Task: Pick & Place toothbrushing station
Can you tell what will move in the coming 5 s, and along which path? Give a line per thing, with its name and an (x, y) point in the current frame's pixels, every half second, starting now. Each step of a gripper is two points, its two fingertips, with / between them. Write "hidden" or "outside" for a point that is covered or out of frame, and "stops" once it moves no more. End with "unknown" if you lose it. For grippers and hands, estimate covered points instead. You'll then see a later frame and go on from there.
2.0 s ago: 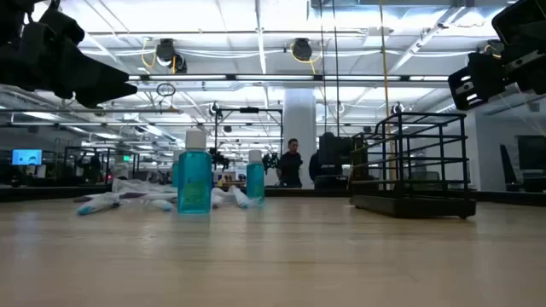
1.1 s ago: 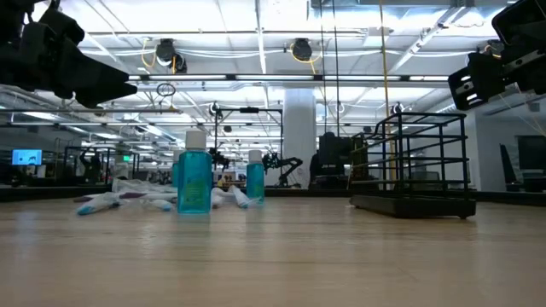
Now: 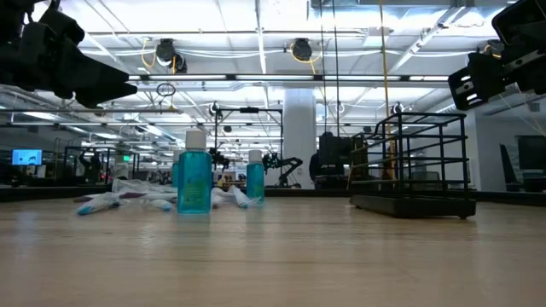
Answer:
robot's left gripper: (139, 91)/(130, 80) (139, 91)/(130, 80) (139, 91)/(130, 80) (139, 91)/(130, 80) (139, 89)/(130, 78) (141, 70)/(133, 47) (138, 119)/(143, 107) (140, 155)/(145, 157) (145, 173)/(157, 173) (171, 177)/(186, 179) (178, 177)/(195, 181)

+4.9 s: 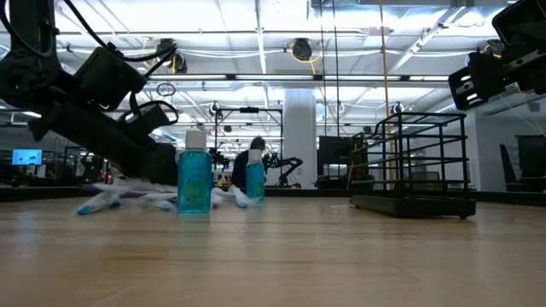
blue mouthwash bottle: (181, 177) (182, 177) (185, 163) (201, 121) (246, 79) (301, 88) (332, 100) (329, 104) (326, 110) (325, 113) (326, 104)
robot's left gripper: (177, 179)/(193, 183) (179, 178)/(195, 181) (192, 168)/(199, 169) (215, 122)/(219, 118) (265, 79)/(267, 73) (321, 88)/(326, 81) (351, 101)/(356, 96) (346, 109)/(352, 105) (343, 113)/(349, 110) stops
robot's right gripper: (510, 67)/(469, 87) (510, 67)/(469, 87) (510, 67)/(469, 87) (510, 67)/(469, 87) (502, 67)/(464, 87) outside/(458, 13) outside/(452, 19) (390, 59)/(384, 74) (330, 68)/(328, 80) (317, 80)/(317, 90) (315, 83)/(315, 86)

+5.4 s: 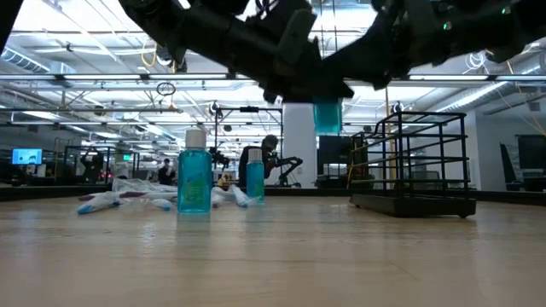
blue mouthwash bottle: (328, 95) (357, 74) (384, 85) (394, 123) (392, 147) (389, 162) stops
robot's left gripper: (341, 102)/(350, 95) (335, 98)/(348, 85) (333, 99)/(347, 88) (334, 98)/(348, 86) (333, 99)/(347, 87) (333, 99)/(347, 87) (331, 97)/(344, 85) (251, 108)/(263, 106) (180, 115)/(180, 102) (169, 170)/(166, 167) (204, 183)/(207, 183)
robot's right gripper: (322, 63)/(322, 68) (353, 41)/(353, 46) (379, 48)/(378, 53) (386, 92)/(385, 97) (381, 121)/(381, 124) (381, 119)/(381, 127) (380, 78)/(378, 91) (389, 21)/(385, 37) (388, 36)/(384, 50) stops

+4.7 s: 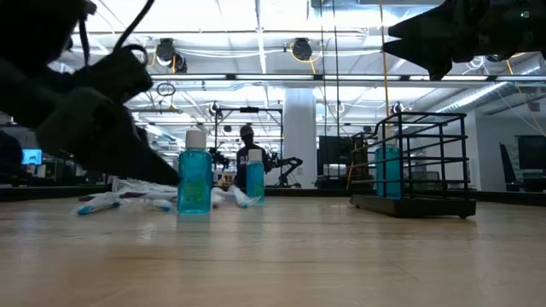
blue mouthwash bottle: (195, 173) (195, 173) (195, 173) (210, 168) (271, 134) (303, 103) (302, 117) (305, 111) (304, 102) (343, 74) (403, 69)
robot's left gripper: (184, 179)/(182, 180) (204, 192)/(208, 195) (203, 195)/(206, 197) (211, 193)/(214, 193) (286, 155)/(288, 154) (309, 128)/(311, 127) (306, 143)/(309, 142) (309, 139)/(312, 138) (310, 118)/(315, 111) (300, 43)/(302, 13) (279, 59)/(286, 41)
robot's right gripper: (388, 32)/(384, 47) (388, 33)/(384, 47) (387, 35)/(384, 49) (387, 37)/(383, 50) (352, 36)/(347, 44) (318, 81)/(312, 87) (305, 77)/(302, 86) (304, 79)/(302, 85) (304, 74)/(303, 78) (345, 48)/(345, 52) (397, 46)/(395, 52)

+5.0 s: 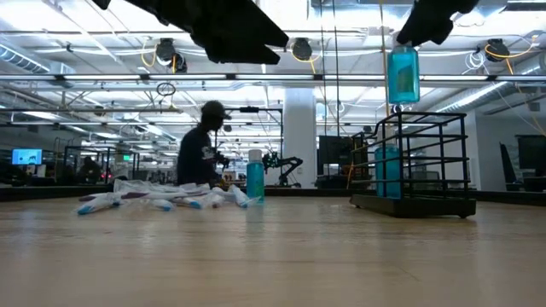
blue mouthwash bottle: (403, 69) (407, 109) (412, 149) (410, 155) (409, 160) (413, 161) (417, 162) stops
blue mouthwash bottle: (255, 177) (255, 177) (255, 177) (255, 177) (255, 177) (255, 177) (255, 177) (255, 177) (255, 177) (260, 180) (286, 191)
robot's left gripper: (279, 59)/(286, 41) (275, 71)/(283, 55) (275, 71)/(283, 55) (275, 72)/(284, 56) (275, 73)/(284, 57) (275, 72)/(284, 57) (277, 70)/(286, 55) (249, 116)/(265, 111) (216, 161)/(238, 158) (246, 173)/(265, 173) (258, 192)/(279, 197)
robot's right gripper: (397, 46)/(395, 52) (399, 90)/(398, 94) (399, 122)/(397, 125) (403, 136)/(401, 138) (402, 138)/(400, 141) (406, 126)/(402, 133) (392, 54)/(385, 68) outside outside/(355, 3) outside/(353, 2) outside/(354, 6)

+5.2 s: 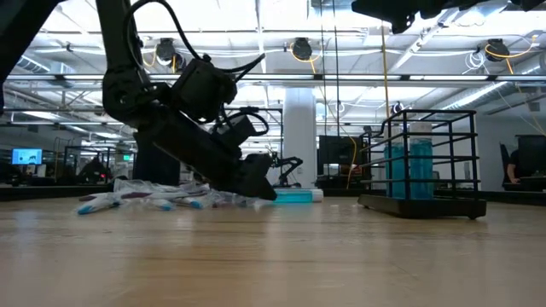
blue mouthwash bottle: (297, 196) (297, 196) (297, 196) (297, 196) (299, 195) (290, 120) (280, 44) (277, 34) (275, 41) (273, 46) (271, 42)
robot's left gripper: (257, 193)/(277, 197) (266, 174)/(272, 180) (287, 180)/(293, 189) (286, 200)/(291, 205) (286, 199)/(289, 201) (293, 135)/(294, 130) (279, 40)/(267, 21) (273, 57)/(260, 36) (272, 66)/(260, 44) (269, 67)/(259, 42) (268, 60)/(257, 33)
robot's right gripper: outside/(354, 7) outside/(354, 9) (360, 4)/(355, 14) (360, 3)/(355, 13) (360, 3)/(355, 13) outside/(369, 7) (351, 0)/(345, 9) (314, 11)/(309, 16) (305, 15)/(300, 19) (307, 20)/(301, 25) (309, 27)/(303, 31)

